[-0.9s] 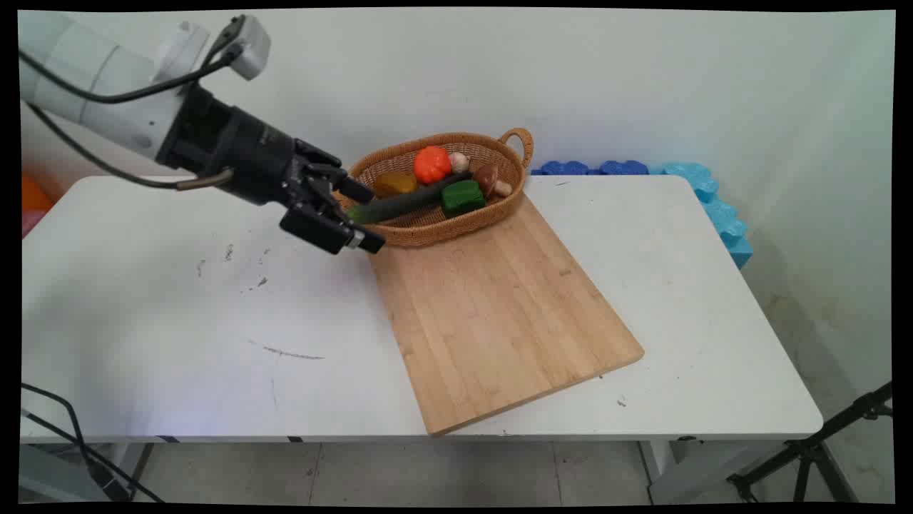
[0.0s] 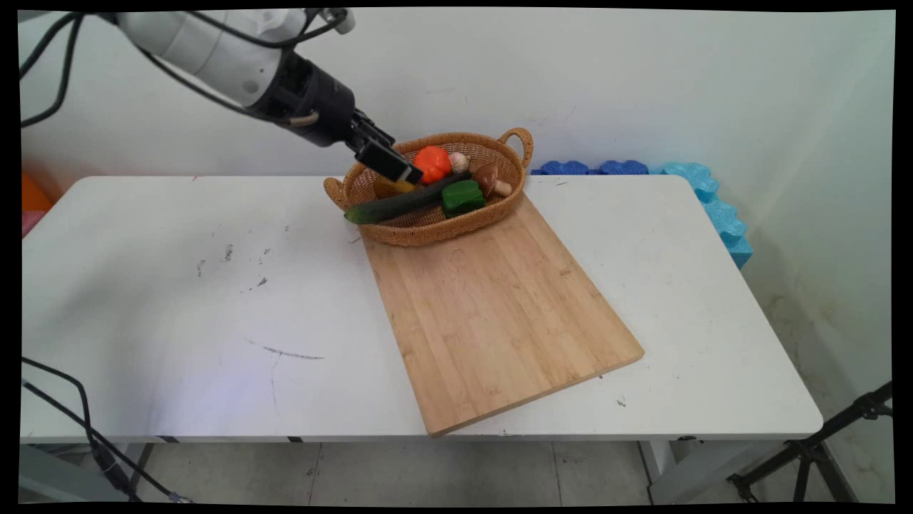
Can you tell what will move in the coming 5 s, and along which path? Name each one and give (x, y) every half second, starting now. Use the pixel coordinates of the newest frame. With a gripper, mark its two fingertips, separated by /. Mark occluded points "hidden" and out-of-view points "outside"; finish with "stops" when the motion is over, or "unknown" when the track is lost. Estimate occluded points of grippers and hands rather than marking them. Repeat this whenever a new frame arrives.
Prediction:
long dark green cucumber: (408, 201) (408, 201) (408, 201) (408, 201) (411, 187) (415, 169) (419, 151) (438, 132) (441, 186) (451, 232) (465, 253)
black robot gripper: (418, 178)/(397, 146) (408, 177)/(392, 152) (405, 187)/(392, 166) (404, 201)/(395, 185) (405, 192)/(397, 176) (406, 176)/(399, 161) (407, 160)/(401, 146) (408, 140)/(404, 129) (394, 200)/(396, 183) (403, 252)/(402, 233) (422, 273)/(417, 255)

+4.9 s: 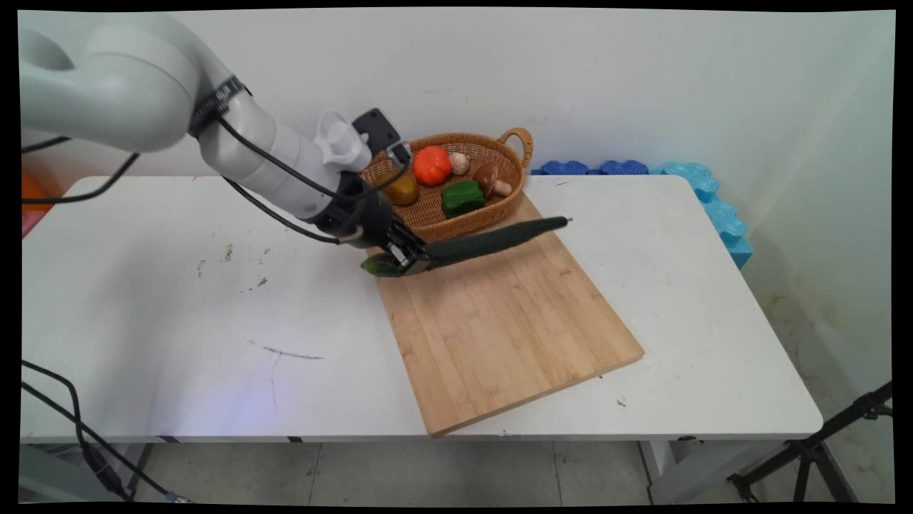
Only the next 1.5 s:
long dark green cucumber: (462, 248) (474, 267) (472, 275) (469, 281)
black robot gripper: (418, 268)/(414, 250) (431, 287)/(426, 269) (432, 293)/(426, 276) (432, 298)/(425, 281)

